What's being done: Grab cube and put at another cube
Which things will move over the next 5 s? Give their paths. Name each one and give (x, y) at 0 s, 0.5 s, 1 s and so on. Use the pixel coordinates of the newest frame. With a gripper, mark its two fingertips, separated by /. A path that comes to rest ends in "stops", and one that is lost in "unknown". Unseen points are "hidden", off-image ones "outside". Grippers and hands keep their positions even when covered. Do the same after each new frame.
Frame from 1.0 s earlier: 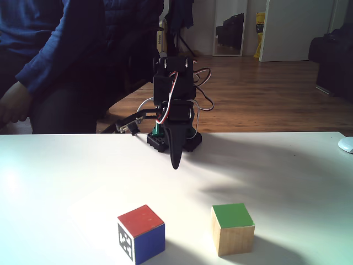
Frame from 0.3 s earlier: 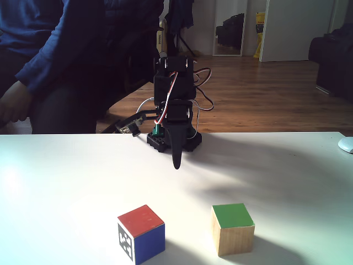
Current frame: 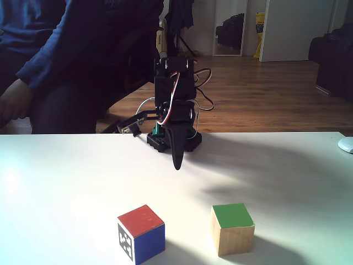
wooden cube with green top: (233, 229) (233, 229) (233, 229) (233, 229) (233, 229) (231, 230) (230, 230) (216, 205) (198, 173) (181, 174) (155, 189)
gripper: (178, 170)/(178, 170) (196, 143)/(200, 140) (212, 149)/(227, 153) (231, 175)/(250, 198) (235, 201)/(255, 235) (229, 220)/(245, 257) (227, 224)/(236, 244) (225, 212)/(232, 230) (210, 169)/(214, 178) (182, 176)/(180, 187) (161, 192)/(155, 207)

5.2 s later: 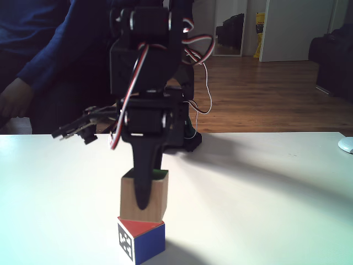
wooden cube with green top: (145, 195) (137, 203) (140, 204) (147, 204) stops
gripper: (152, 193)/(144, 208) (143, 199)/(134, 218) (148, 199)/(140, 218) (156, 199)/(147, 226) (156, 189)/(144, 219) (170, 149)/(164, 168) (200, 88)/(206, 71) (197, 121)/(198, 118) (197, 167)/(197, 167) (197, 170)/(197, 170) (196, 170)/(196, 170)

